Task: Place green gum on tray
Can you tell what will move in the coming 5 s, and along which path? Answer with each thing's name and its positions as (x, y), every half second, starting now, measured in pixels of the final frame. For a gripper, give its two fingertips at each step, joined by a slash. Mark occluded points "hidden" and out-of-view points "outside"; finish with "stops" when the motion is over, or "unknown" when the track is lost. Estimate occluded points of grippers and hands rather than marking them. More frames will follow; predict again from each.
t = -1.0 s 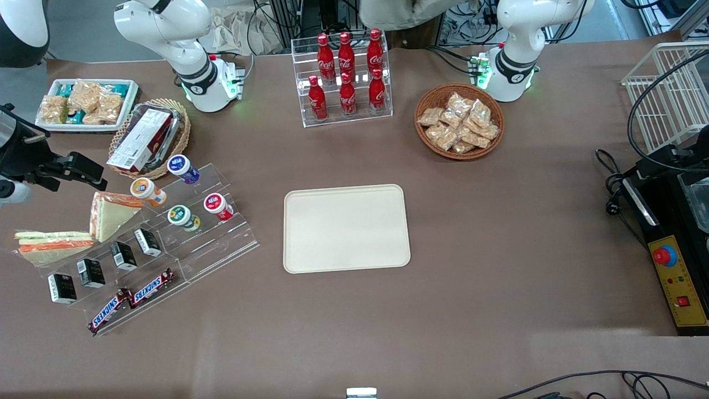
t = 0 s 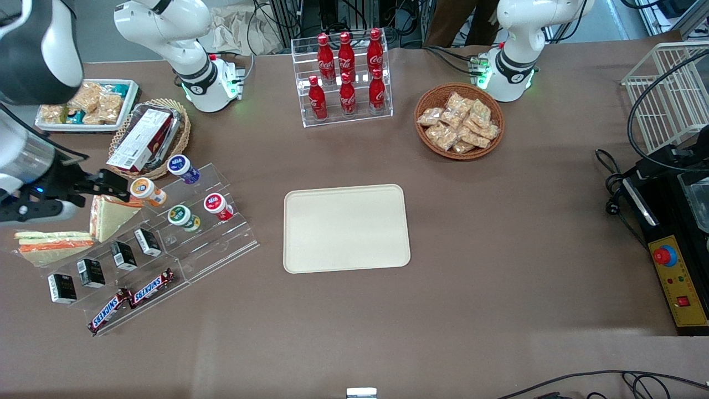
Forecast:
green-lidded gum bottle: (184, 218) (184, 218) (184, 218) (184, 218) (184, 218) (173, 220) (145, 203) (164, 197) (238, 206) (289, 208) (301, 206)
black robot gripper: (130, 196)/(131, 183) (162, 210)/(164, 197) (184, 214)/(189, 200) (190, 217)/(199, 202) (189, 219)/(197, 205) (176, 219)/(184, 204) (150, 201)/(157, 183) (169, 196)/(178, 177) (240, 208)/(253, 192) (289, 213)/(303, 199) (300, 211)/(314, 199)

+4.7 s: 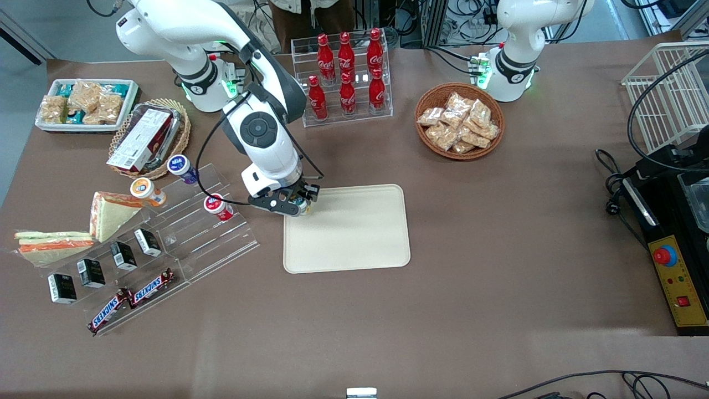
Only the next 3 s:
black robot gripper: (299, 211)/(314, 198) (300, 212)/(314, 199) (297, 215)/(316, 203) (286, 217)/(309, 206) (264, 218)/(287, 206) (210, 215)/(225, 202) (145, 217)/(152, 201)

